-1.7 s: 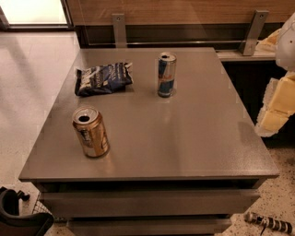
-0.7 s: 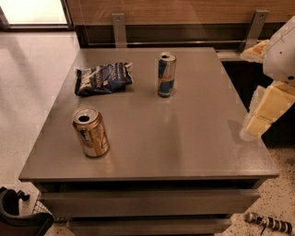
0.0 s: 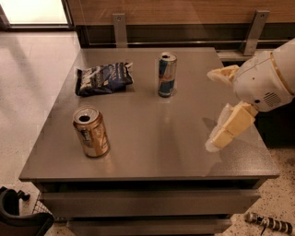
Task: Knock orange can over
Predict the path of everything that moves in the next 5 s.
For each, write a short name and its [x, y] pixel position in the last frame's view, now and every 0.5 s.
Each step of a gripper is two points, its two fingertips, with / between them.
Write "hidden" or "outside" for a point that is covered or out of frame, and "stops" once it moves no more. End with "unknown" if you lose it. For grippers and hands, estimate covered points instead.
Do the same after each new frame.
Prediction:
robot gripper: [209, 147]/[208, 75] [183, 150]/[186, 80] [157, 153]/[163, 86] [151, 155]/[156, 88] [135, 158]/[142, 89] [121, 160]/[130, 91] [109, 163]/[119, 94] [98, 165]/[108, 99] [80, 153]/[90, 111] [78, 149]/[87, 114] [77, 149]/[85, 117]

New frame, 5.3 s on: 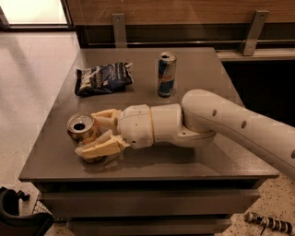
orange can: [86, 137] [90, 130] [98, 115] [106, 105] [111, 100] [114, 104] [117, 109] [115, 116] [112, 123] [112, 121] [111, 118]
robot gripper: [77, 151]/[84, 118] [81, 144]/[86, 111] [88, 130]/[91, 97] [96, 119]/[98, 89] [105, 117]/[104, 88] [110, 121]/[111, 92] [114, 128]/[115, 98] [113, 134]/[112, 105] [111, 141]/[108, 112] [111, 139]/[108, 111] [111, 137]/[107, 110]

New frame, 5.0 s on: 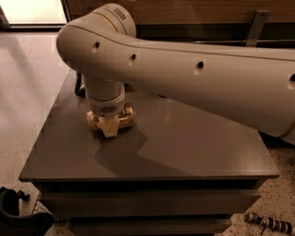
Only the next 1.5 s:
orange can: [111, 118] [110, 114] [110, 110] [109, 107]
robot gripper: [111, 137]/[107, 110] [115, 135]/[111, 99] [119, 133]/[114, 89] [121, 132]/[116, 83]

